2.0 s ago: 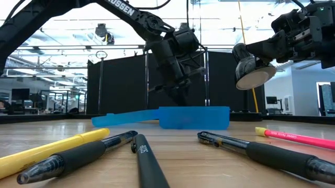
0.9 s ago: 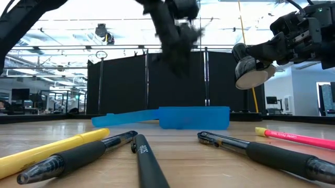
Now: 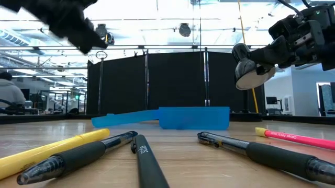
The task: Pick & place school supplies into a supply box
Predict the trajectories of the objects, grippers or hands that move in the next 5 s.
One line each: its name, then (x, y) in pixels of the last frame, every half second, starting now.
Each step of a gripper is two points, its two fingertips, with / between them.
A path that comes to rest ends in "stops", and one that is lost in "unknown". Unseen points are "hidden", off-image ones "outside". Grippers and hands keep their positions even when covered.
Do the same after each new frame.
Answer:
robot's left gripper: (108, 46)/(108, 46) (98, 43)/(98, 43) (64, 39)/(64, 39) (78, 41)/(77, 40) (82, 48)/(81, 47) (82, 47)/(81, 46) (82, 50)/(81, 49) (82, 52)/(82, 51) (81, 60)/(80, 59) (85, 49)/(84, 48) (84, 54)/(83, 53)
robot's right gripper: (245, 56)/(245, 56) (244, 45)/(244, 45) (250, 34)/(250, 34) (254, 20)/(254, 20) outside outside outside (320, 61)/(319, 64) outside (270, 75)/(290, 90) (214, 15)/(231, 42)

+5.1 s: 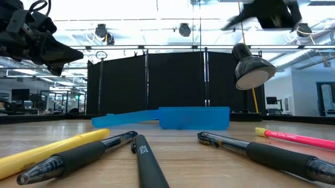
pink pencil with yellow end: (300, 139) (300, 139) (300, 139) (300, 139) (300, 139) (301, 138) (302, 137) (303, 135) (304, 133) (268, 118) (221, 99)
robot's right gripper: outside/(221, 25) (219, 48)/(232, 61) (246, 109)/(263, 113) (244, 110)/(262, 113) (252, 126)/(269, 127) (267, 148)/(285, 148) (276, 154)/(288, 153) (290, 155)/(292, 151) (300, 162)/(300, 162) (257, 100)/(258, 100) (181, 65)/(182, 66)

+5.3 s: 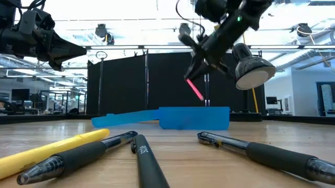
pink pencil with yellow end: (194, 88) (202, 100) (205, 120) (201, 121) stops
robot's left gripper: (87, 51)/(87, 50) (88, 48)/(87, 47) (88, 44)/(87, 43) (87, 45)/(87, 44) (87, 48)/(87, 47) (87, 49)/(86, 48) (88, 55)/(88, 55) (84, 55)/(84, 55) (83, 5)/(83, 5) outside outside
robot's right gripper: (185, 81)/(185, 81) (192, 94)/(193, 94) (192, 118)/(192, 118) (187, 113)/(192, 117) (181, 75)/(188, 83) (221, 19)/(220, 19) (245, 53)/(245, 53) (253, 37)/(253, 37) (264, 54)/(264, 54) (265, 56)/(265, 56) (264, 43)/(264, 43)

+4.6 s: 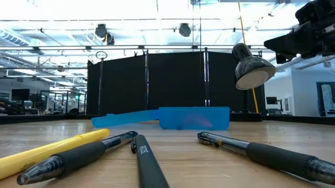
yellow marker: (49, 151) (49, 151) (49, 151) (49, 151) (49, 151) (59, 142) (62, 133) (76, 97) hidden hidden hidden
robot's left gripper: outside outside/(4, 14) (86, 58)/(126, 41) (34, 155)/(80, 146) outside/(31, 181) outside (16, 179)/(17, 180) (60, 71)/(61, 70) outside outside outside
robot's right gripper: (265, 55)/(265, 55) (264, 41)/(264, 41) (264, 46)/(264, 46) (264, 39)/(264, 39) (264, 49)/(264, 49) (265, 52)/(265, 52) (265, 54)/(265, 54) stops

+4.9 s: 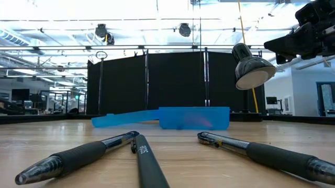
yellow marker: hidden hidden hidden hidden (191, 100) (188, 106) (185, 112) (186, 115) (187, 117) stops
robot's left gripper: outside outside (124, 29)/(124, 28) (180, 73)/(182, 72) (190, 101)/(191, 100) (187, 108)/(189, 107) (183, 111)/(185, 110) (184, 111)/(190, 109) (180, 25)/(186, 17) outside outside
robot's right gripper: (265, 56)/(265, 56) (264, 47)/(264, 47) (264, 48)/(264, 48) (264, 43)/(264, 43) (264, 44)/(264, 44) (264, 38)/(264, 38) (264, 33)/(264, 33) (264, 34)/(264, 34) (278, 23)/(278, 23) (279, 23)/(278, 23) (278, 12)/(278, 12)

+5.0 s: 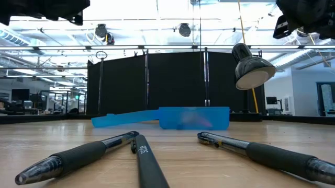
black pen with rubber grip: (272, 156) (272, 156) (272, 156) (272, 156) (272, 156) (272, 156) (272, 156) (276, 158) (312, 158) (306, 154) (300, 150)
robot's left gripper: outside (65, 2)/(64, 2) (76, 48)/(76, 48) (83, 61)/(83, 61) (86, 54)/(85, 54) stops
robot's right gripper: (278, 12)/(278, 12) (277, 18)/(277, 18) (257, 34)/(257, 34) outside outside (213, 36)/(223, 48) (229, 92)/(252, 103) outside outside outside (296, 138)/(296, 138)

